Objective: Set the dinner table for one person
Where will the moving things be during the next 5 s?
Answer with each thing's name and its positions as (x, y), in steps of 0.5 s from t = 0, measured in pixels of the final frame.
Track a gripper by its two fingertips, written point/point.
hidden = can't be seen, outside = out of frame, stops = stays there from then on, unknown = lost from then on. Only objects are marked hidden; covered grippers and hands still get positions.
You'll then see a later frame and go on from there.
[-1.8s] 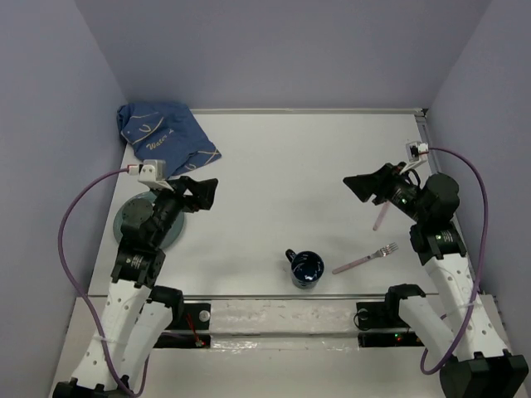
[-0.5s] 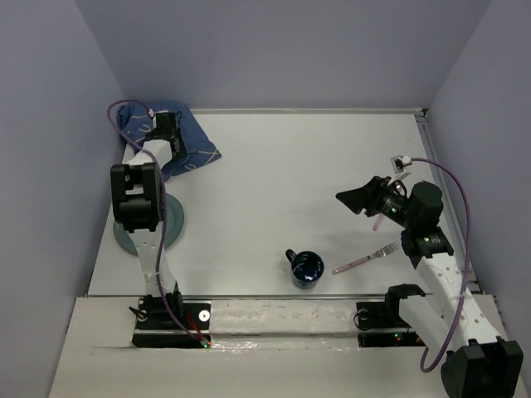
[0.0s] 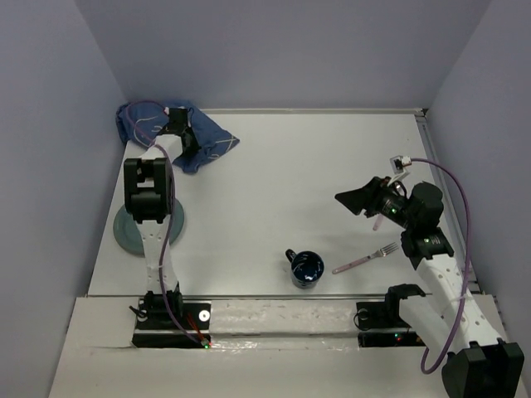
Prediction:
blue cloth placemat: (175, 135) (244, 152) (280, 162) (285, 165) stops
robot's left gripper: (196, 153)/(196, 153) (292, 171)/(292, 171) (284, 150)/(304, 140) (227, 125)/(245, 117) (221, 127)/(239, 120) (219, 125)/(237, 118) (218, 125)/(235, 119) (218, 116)/(230, 113) (217, 123)/(231, 119) (224, 122)/(225, 122) (222, 122)/(222, 122)
robot's right gripper: (335, 195)/(343, 194) (332, 171)/(342, 171) (344, 167)/(348, 168) (341, 173)/(349, 176) (338, 173)/(345, 175) (335, 173)/(341, 175) (339, 174)/(339, 174) (338, 170)/(338, 170) (336, 170)/(336, 170) (335, 169)/(335, 169) (337, 165)/(337, 165)

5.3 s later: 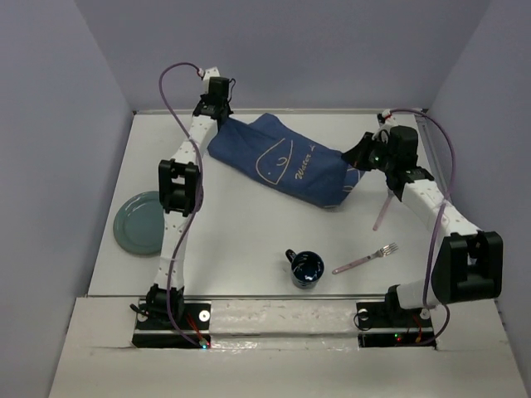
blue cloth placemat: (285, 160) (294, 158) (298, 163) (298, 163) (298, 163) (298, 163) (298, 163) (298, 163) (297, 154) (295, 134) (294, 141)
robot's left gripper: (219, 111)/(219, 111) (191, 90)/(191, 90) (224, 137)/(235, 133) (229, 114)/(241, 111) (232, 123)/(246, 120) (230, 130)/(243, 128) (233, 133)/(245, 131) (238, 136)/(238, 136) (236, 125)/(236, 125) (212, 59)/(212, 59) (174, 88)/(174, 88)
robot's right gripper: (342, 155)/(342, 155) (353, 149)/(353, 149) (342, 188)/(342, 188) (333, 199)/(333, 199) (332, 200)/(332, 200) (333, 200)/(333, 200) (331, 201)/(331, 201) (331, 201)/(331, 201) (333, 182)/(333, 182) (357, 134)/(357, 134) (357, 134)/(357, 134)

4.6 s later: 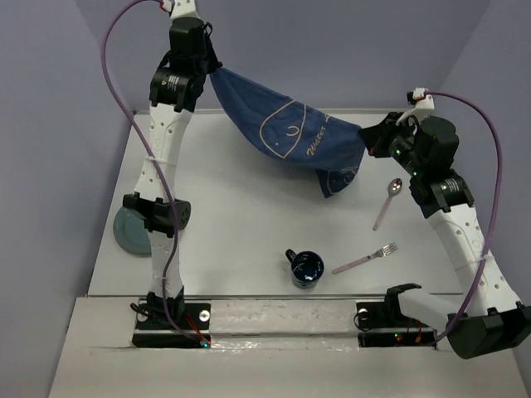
blue cloth placemat: (293, 132) (295, 144) (297, 156) (289, 154) (279, 143) (268, 132) (273, 160) (275, 174) (276, 180) stops
robot's left gripper: (208, 54)/(208, 54) (170, 103)/(170, 103) (156, 116)/(156, 116) (173, 96)/(173, 96) (159, 34)/(159, 34) (184, 160)/(184, 160) (194, 188)/(194, 188) (176, 192)/(190, 181) (198, 185)/(214, 173) (238, 201)/(243, 201) (244, 208)/(249, 207)
robot's right gripper: (359, 130)/(359, 130) (359, 135)/(359, 135) (403, 108)/(403, 108) (367, 101)/(367, 101) (380, 31)/(380, 31) (356, 151)/(356, 151) (361, 189)/(361, 189) (360, 194)/(370, 197) (347, 178)/(352, 179) (331, 210)/(340, 211) (315, 222)/(328, 219)

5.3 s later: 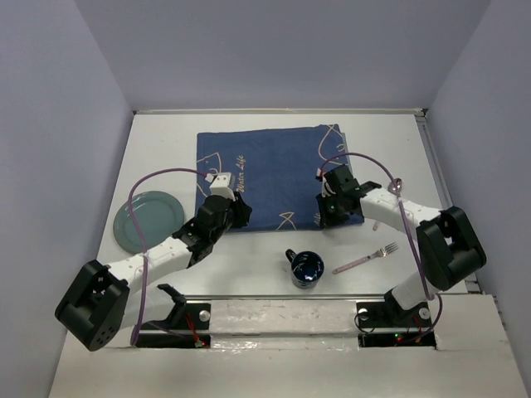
dark blue mug: (306, 269) (306, 269) (306, 269) (306, 269) (306, 269) (306, 269) (307, 266) (313, 239) (328, 161) (334, 131) (332, 133)
robot's left gripper: (245, 207)/(250, 207) (239, 213)/(247, 213) (223, 213)/(231, 211) (218, 222)/(227, 218) (199, 225)/(207, 218) (197, 192)/(206, 188) (193, 191)/(215, 192) (199, 194)/(224, 199) (204, 197)/(228, 204) stops
robot's right gripper: (321, 227)/(321, 227) (334, 227)/(334, 227) (353, 218)/(353, 218) (358, 225)/(358, 225) (348, 208)/(349, 209) (313, 234)/(327, 232) (312, 267)/(322, 264) (323, 224)/(323, 224) (345, 134)/(345, 134) (348, 133)/(348, 133) (345, 139)/(345, 139)

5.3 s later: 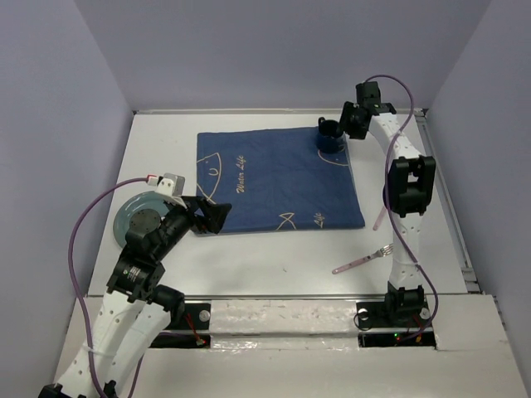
grey-green plate: (149, 222) (149, 222) (149, 222) (149, 222) (147, 221) (150, 219) (207, 196) (256, 177) (270, 177) (277, 176) (277, 179)
robot's left gripper: (205, 197)/(229, 204) (192, 194)/(217, 197) (158, 174)/(187, 177) (167, 183)/(195, 186) (177, 186)/(203, 190) (174, 184)/(201, 188) (168, 177)/(196, 181) (187, 184)/(213, 187) (189, 188)/(215, 190) stops
robot's right gripper: (339, 133)/(350, 137) (312, 132)/(323, 135) (189, 218)/(198, 218) (174, 225)/(184, 226) (175, 224)/(177, 224) (178, 222)/(178, 222) (215, 197)/(215, 197) (291, 178)/(291, 178) (298, 182)/(298, 182) (300, 182)/(300, 182) (301, 184)/(301, 184)

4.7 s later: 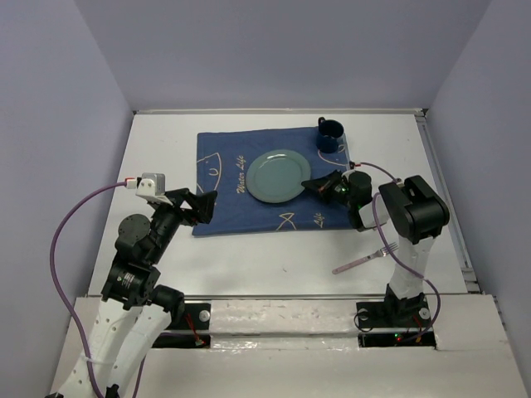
pink-handled spoon: (387, 203) (387, 203) (387, 203) (387, 203) (387, 204) (389, 201) (376, 191) (357, 188) (337, 185) (328, 184) (328, 184)
robot's left gripper: (189, 188)/(215, 190) (189, 188)/(215, 190) (189, 188)/(216, 191) (191, 189)/(217, 195) (202, 195)/(226, 206) (201, 196)/(226, 207) (205, 195)/(229, 206) (202, 193)/(227, 201) (202, 193)/(227, 200) (208, 193)/(232, 201) (285, 229)/(304, 242)
robot's right gripper: (302, 183)/(302, 183) (301, 186)/(301, 187) (299, 184)/(305, 194) (326, 183)/(334, 190) (384, 205)/(392, 210) (387, 211)/(388, 211) (347, 177)/(348, 177) (329, 192)/(330, 192) (328, 192)/(330, 192) (326, 177)/(338, 178) (374, 138)/(388, 139)

